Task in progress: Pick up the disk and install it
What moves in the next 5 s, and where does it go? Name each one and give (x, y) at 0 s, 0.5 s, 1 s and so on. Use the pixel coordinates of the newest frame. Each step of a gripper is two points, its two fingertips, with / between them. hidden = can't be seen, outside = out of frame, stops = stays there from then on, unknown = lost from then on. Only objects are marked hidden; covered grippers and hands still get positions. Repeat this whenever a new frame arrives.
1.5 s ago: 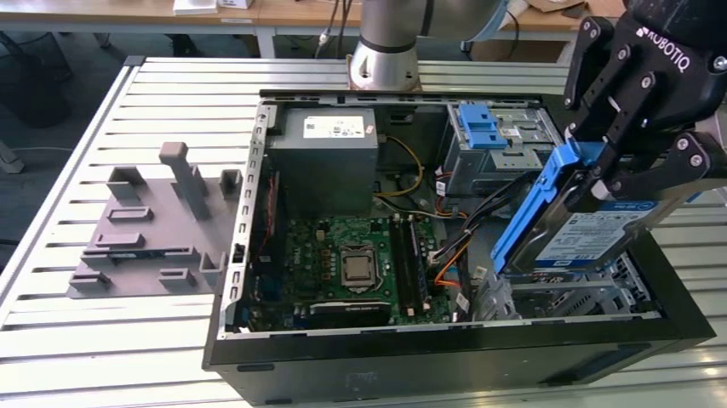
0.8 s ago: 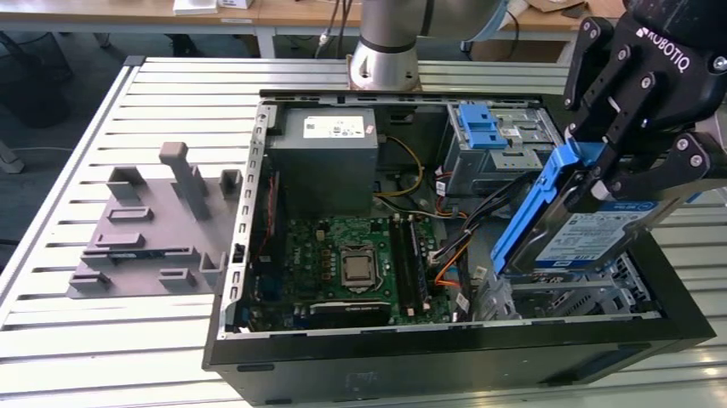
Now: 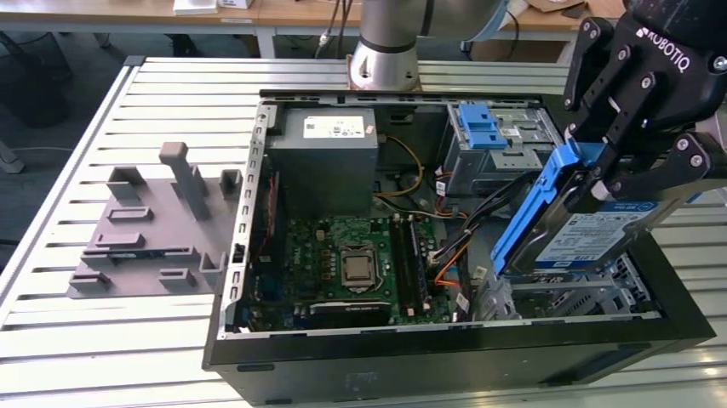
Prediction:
hard disk in blue caddy: (598, 213) (601, 215) (604, 217) (607, 220) (609, 221) (610, 221) (610, 222) (611, 224) (608, 228) (605, 231) (603, 234)
black Robotiq gripper: (583, 207)/(576, 190) (586, 210)/(579, 193) (589, 212)/(582, 195) (592, 214)/(585, 197) (594, 215)/(587, 198) (595, 216)/(588, 199) (595, 218)/(588, 201) (595, 220)/(588, 203) (592, 223)/(586, 206) (590, 226)/(583, 209) (587, 229)/(580, 212)

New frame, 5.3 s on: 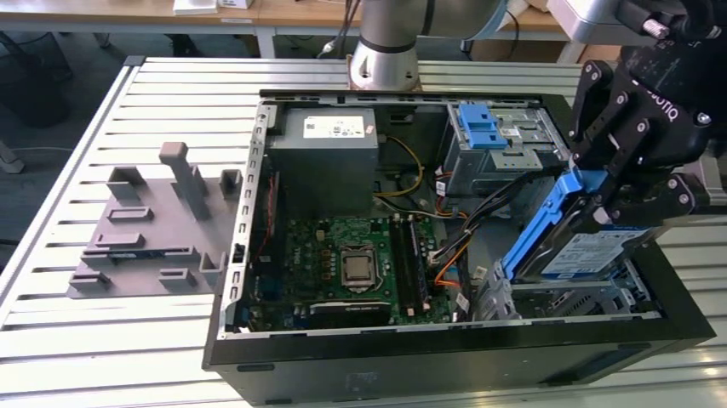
hard disk in blue caddy: (601, 236) (598, 239) (595, 241) (593, 244) (590, 246) (588, 249) (586, 250) (583, 253) (582, 256) stops
black Robotiq gripper: (585, 231)/(578, 214) (582, 234)/(575, 217) (579, 237)/(573, 220) (577, 239)/(570, 222) (575, 242)/(568, 225) (572, 245)/(565, 228) (570, 248)/(563, 231) (567, 251)/(562, 234) (566, 253)/(560, 236) stops

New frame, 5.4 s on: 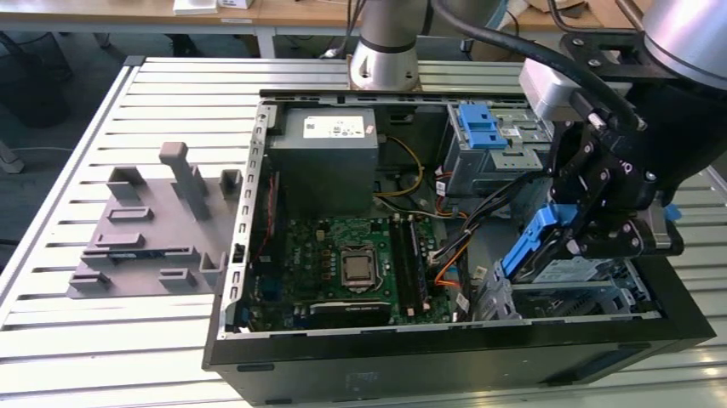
hard disk in blue caddy: (577, 261) (575, 263) (573, 265) (571, 267) (569, 269) (568, 271) (566, 273) (547, 293) (540, 300) stops
black Robotiq gripper: (561, 258)/(556, 241) (559, 261)/(553, 244) (557, 263)/(551, 246) (555, 265)/(550, 248) (554, 267)/(548, 250) (552, 270)/(546, 253) (550, 272)/(544, 255) (552, 277)/(539, 243) (551, 277)/(537, 240) (549, 274)/(536, 243) (547, 271)/(537, 246)

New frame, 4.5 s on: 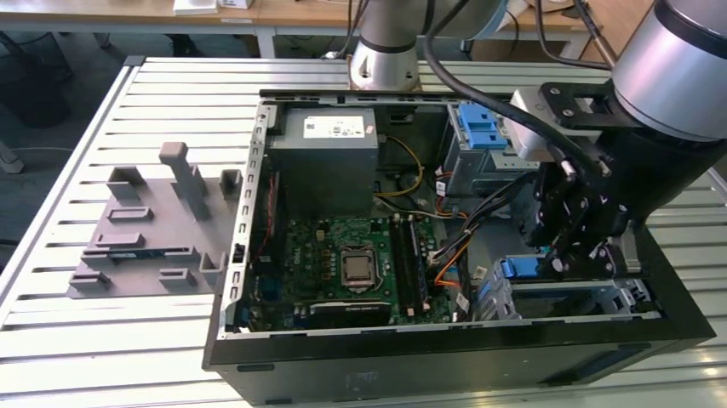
black Robotiq gripper: (549, 274)/(536, 243) (547, 271)/(537, 246) (545, 267)/(538, 250) (543, 264)/(539, 254) (545, 262)/(542, 255) (547, 261)/(544, 255) (550, 260)/(547, 255) (554, 259)/(552, 253) (558, 257)/(556, 251) (565, 255)/(562, 249) (573, 252)/(570, 246)

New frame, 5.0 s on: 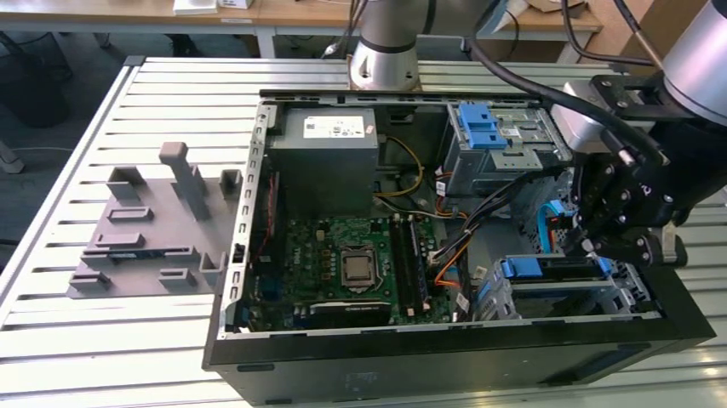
black Robotiq gripper: (573, 252)/(570, 246) (578, 250)/(576, 245) (582, 247)/(580, 242) (583, 243)/(581, 238) (584, 241)/(581, 235) (582, 238)/(579, 232) stops

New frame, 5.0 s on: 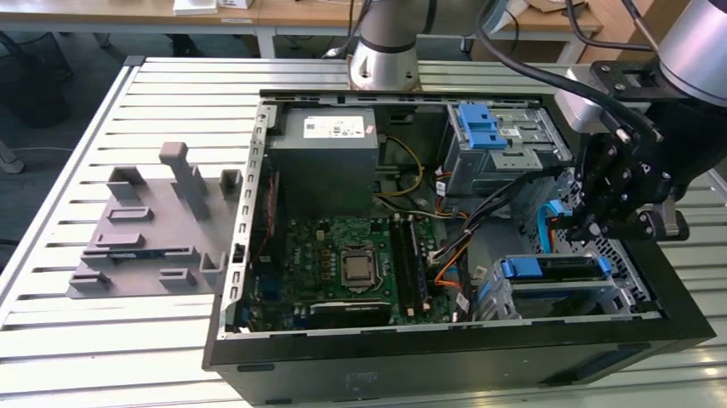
black Robotiq gripper: (577, 238)/(575, 232) (576, 239)/(574, 234) (576, 241)/(574, 236) (576, 244)/(574, 238) (576, 246)/(574, 240) (576, 248)/(574, 243) (576, 252)/(574, 246) (576, 255)/(574, 250) stops

